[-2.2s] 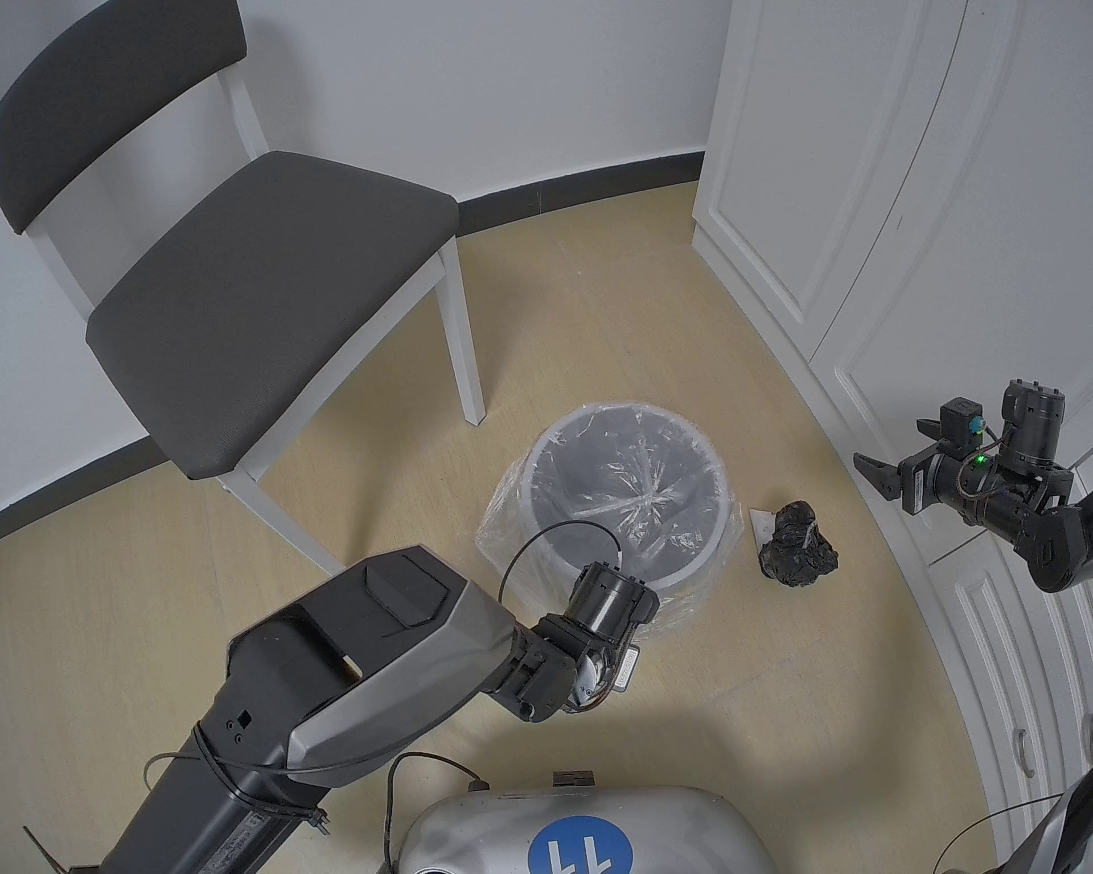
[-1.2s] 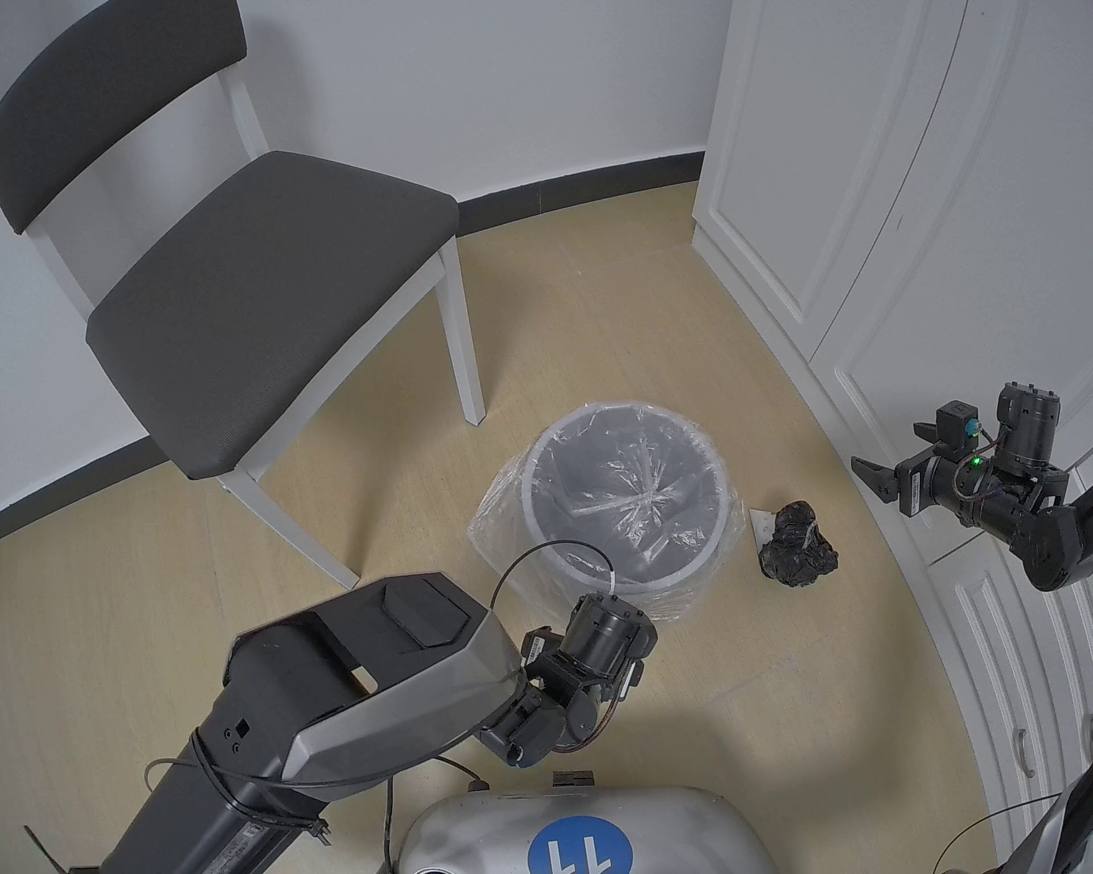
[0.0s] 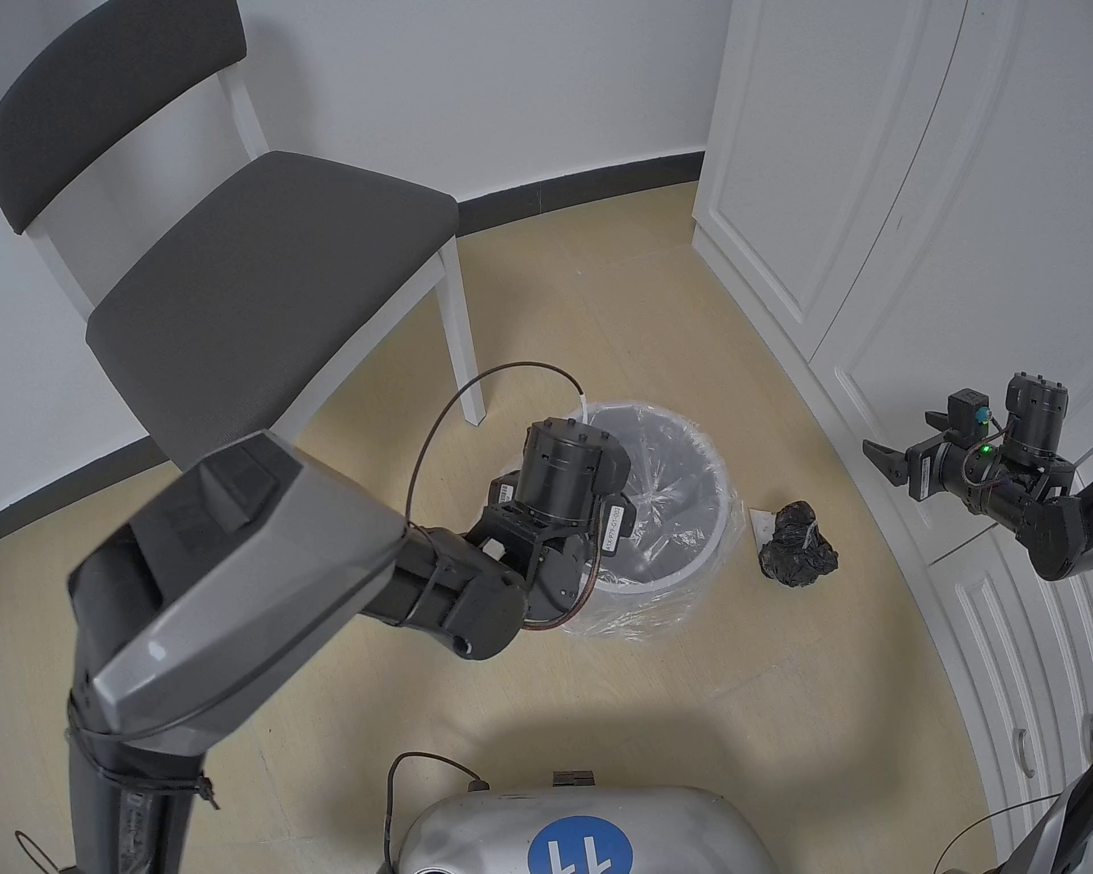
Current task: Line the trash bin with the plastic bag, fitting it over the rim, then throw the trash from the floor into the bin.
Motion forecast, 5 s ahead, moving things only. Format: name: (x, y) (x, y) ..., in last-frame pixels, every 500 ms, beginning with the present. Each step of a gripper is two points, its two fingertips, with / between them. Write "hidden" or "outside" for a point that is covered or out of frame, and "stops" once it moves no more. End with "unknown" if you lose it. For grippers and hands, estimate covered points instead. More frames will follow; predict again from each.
robot's left gripper: (522, 481)/(614, 500) (468, 488)/(548, 502) (467, 485)/(551, 496) (535, 456)/(622, 489) (593, 478)/(665, 518) (613, 510)/(681, 553) (580, 480)/(651, 520) (565, 469)/(637, 507) (577, 494)/(643, 537) (631, 550)/(704, 594) (615, 506)/(694, 541)
robot's right gripper: (869, 445)/(928, 418) (872, 443)/(930, 417) (861, 440)/(920, 417) (838, 386)/(900, 389) (861, 371)/(922, 377) (868, 373)/(928, 378) (870, 375)/(930, 380) (864, 385)/(924, 386) (866, 391)/(926, 390) stops

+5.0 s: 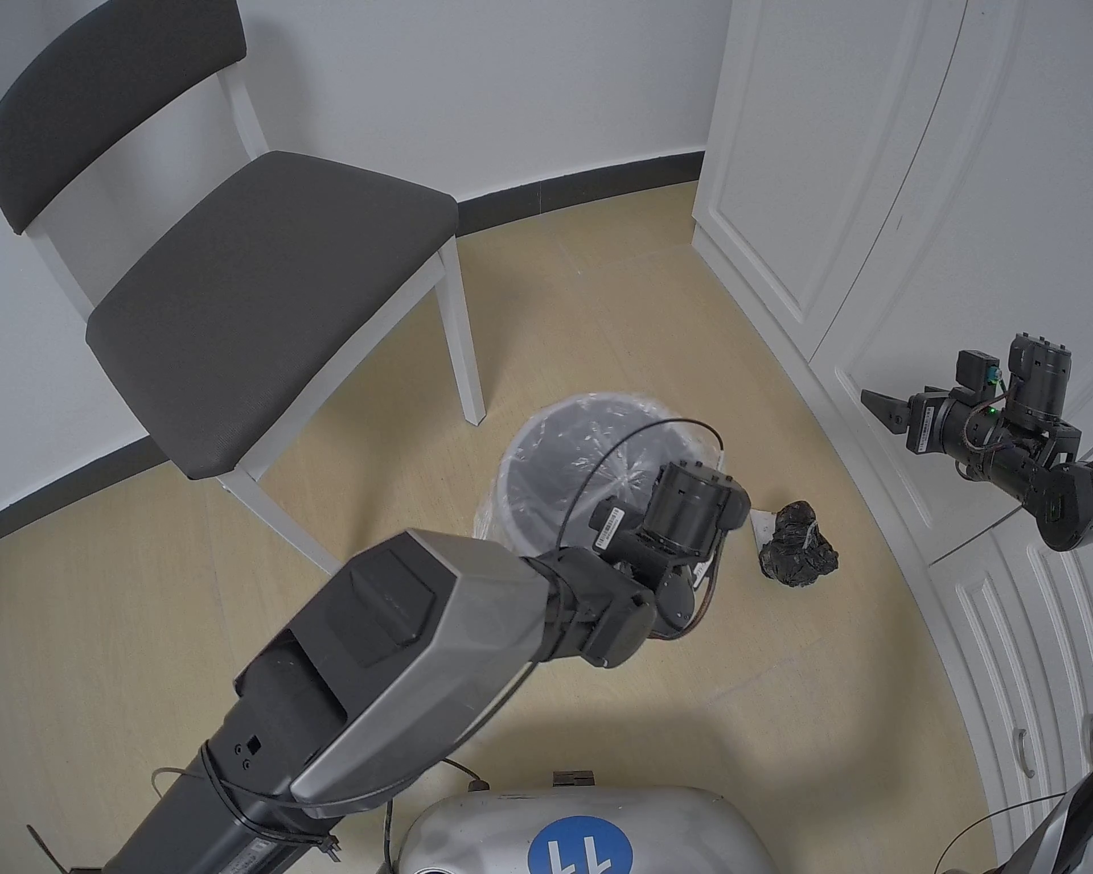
gray trash bin: (605, 500) (615, 499) (626, 497) (630, 497) (630, 497) (630, 497) (630, 497) (630, 497) (634, 498) (649, 521) (657, 554)
clear plastic bag: (601, 509) (610, 508) (618, 507) (622, 507) (622, 507) (622, 507) (622, 507) (622, 508) (628, 509) (643, 525) (650, 552)
robot's left gripper: (615, 506)/(694, 541) (583, 460)/(671, 483) (527, 472)/(612, 487) (444, 460)/(528, 463) (399, 439)/(479, 433) (413, 442)/(489, 436) (428, 453)/(501, 448) (434, 470)/(505, 466) (458, 470)/(531, 465) (461, 480)/(537, 477) (480, 480)/(562, 479)
robot's right gripper: (866, 396)/(927, 393) (864, 401)/(924, 396) (855, 403)/(915, 398) (781, 365)/(836, 387) (699, 388)/(752, 417) (705, 388)/(755, 419) (723, 401)/(769, 433) (722, 424)/(766, 455) (717, 437)/(761, 467) (719, 445)/(764, 475) (717, 464)/(766, 490)

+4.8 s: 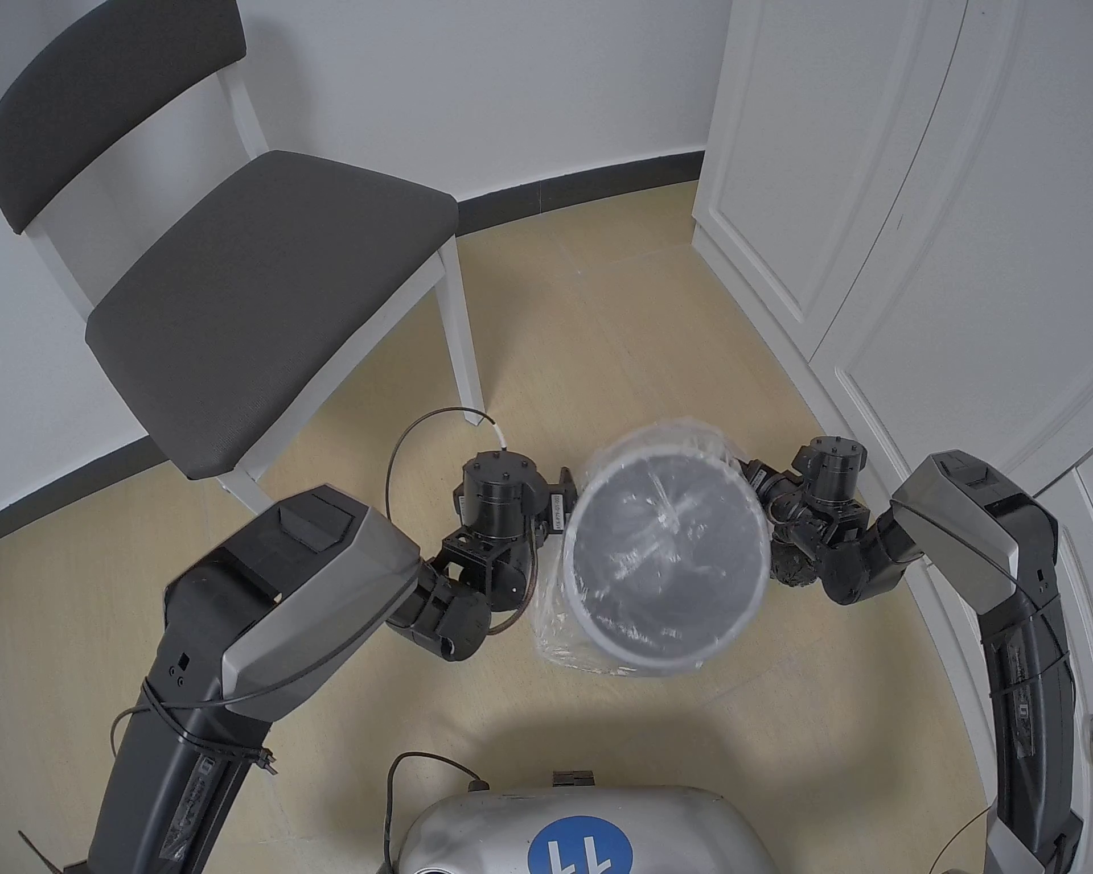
gray trash bin: (661, 553) (651, 555) (645, 536) (655, 534) stops
crumpled black and white trash: (792, 545) (792, 545) (792, 545) (792, 545) (792, 545) (792, 545) (792, 547) (793, 553) (807, 532) (840, 456) (745, 459)
robot's left gripper: (482, 479)/(562, 477) (458, 483)/(538, 480) (444, 480)/(524, 476) (442, 467)/(522, 464) (454, 453)/(540, 454) (429, 492)/(522, 502) (389, 497)/(486, 511) (391, 488)/(489, 501) (383, 470)/(484, 483) (350, 504)/(452, 522) (302, 525)/(400, 532)
robot's right gripper: (717, 457)/(765, 484) (716, 470)/(767, 492) (723, 470)/(774, 490) (760, 485)/(814, 492) (798, 465)/(852, 475) (804, 471)/(861, 485) (773, 502)/(828, 517) (771, 534)/(813, 548) (811, 528)/(814, 528) (865, 421)/(868, 422) (744, 426)/(748, 429)

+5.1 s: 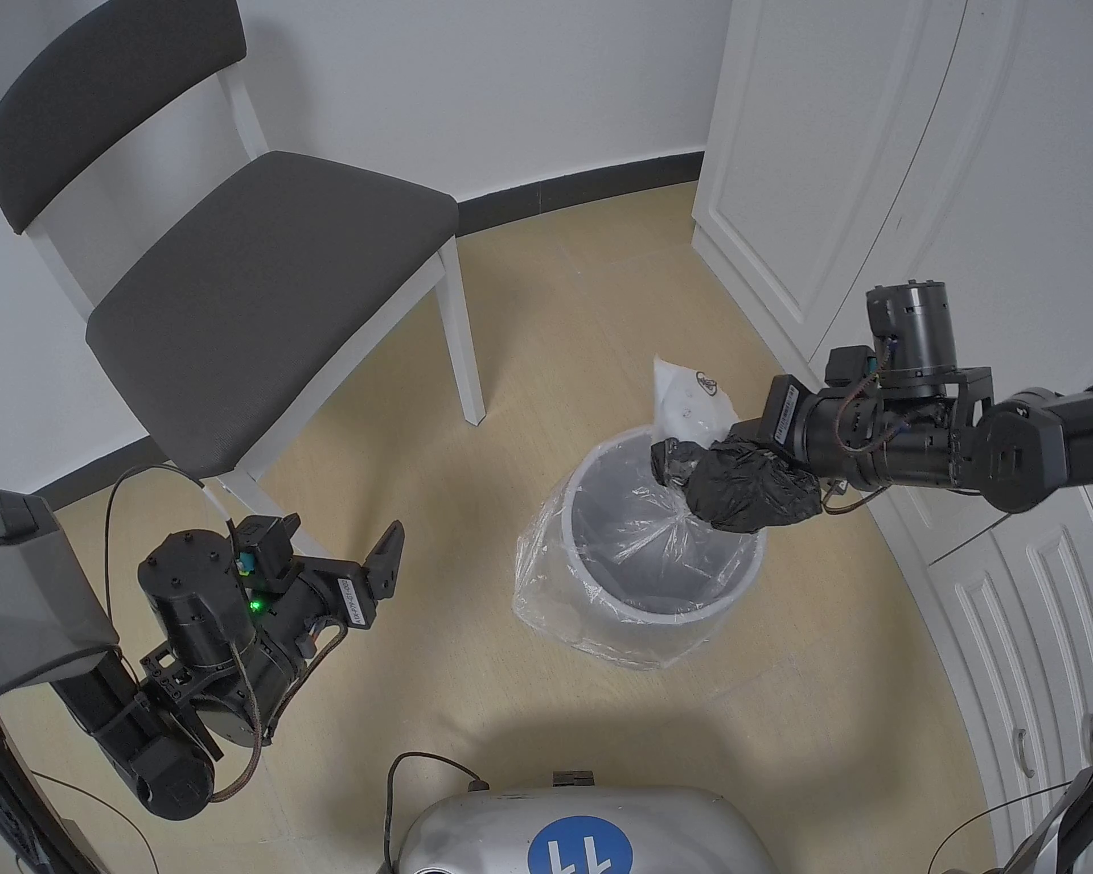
crumpled black and white trash: (726, 459) (673, 512) (676, 546) (672, 550) (670, 533) (668, 540) (663, 555) stops
robot's left gripper: (298, 524)/(397, 531) (286, 512)/(384, 516) (283, 511)/(381, 515) (284, 509)/(381, 512) (280, 506)/(378, 509) (278, 504)/(376, 506) (316, 522)/(419, 532) (332, 533)/(437, 548) (332, 543)/(435, 555) (235, 443)/(344, 450) (3, 384)/(72, 356)
robot's right gripper: (732, 435)/(736, 438) (680, 492)/(684, 495) (686, 538)/(689, 540) (680, 545)/(683, 547) (675, 516)/(679, 519) (671, 510)/(693, 523) (658, 497)/(727, 533) (684, 491)/(761, 515) (741, 469)/(819, 466) (834, 387)/(915, 390) (951, 350)/(1026, 378)

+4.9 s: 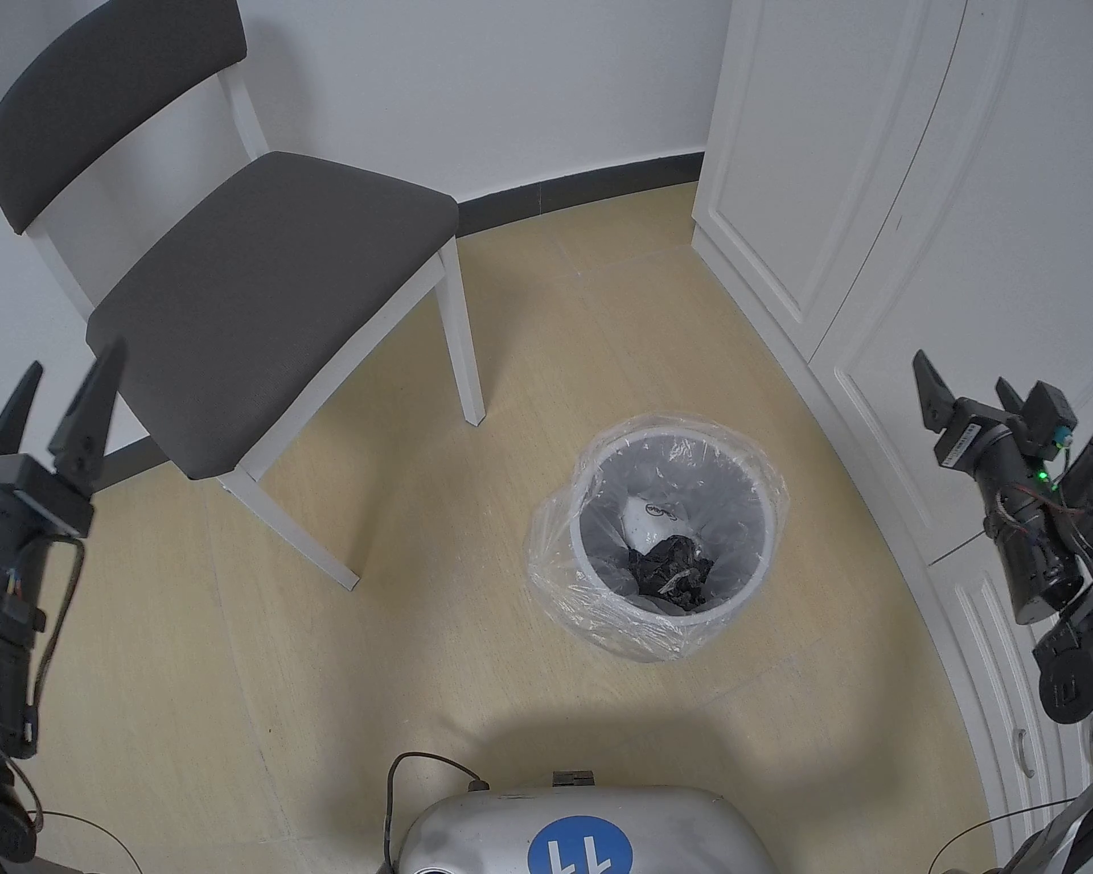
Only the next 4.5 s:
robot's left gripper: (40, 372)/(117, 345) outside/(28, 500) outside outside outside outside/(60, 725) (18, 722)/(85, 740) (51, 735)/(130, 776) stops
robot's right gripper: (924, 355)/(1000, 382) (1056, 394)/outside outside outside outside outside (1056, 706)/outside (1039, 721)/outside (1018, 743)/(1076, 704) (1018, 743)/(1076, 704)

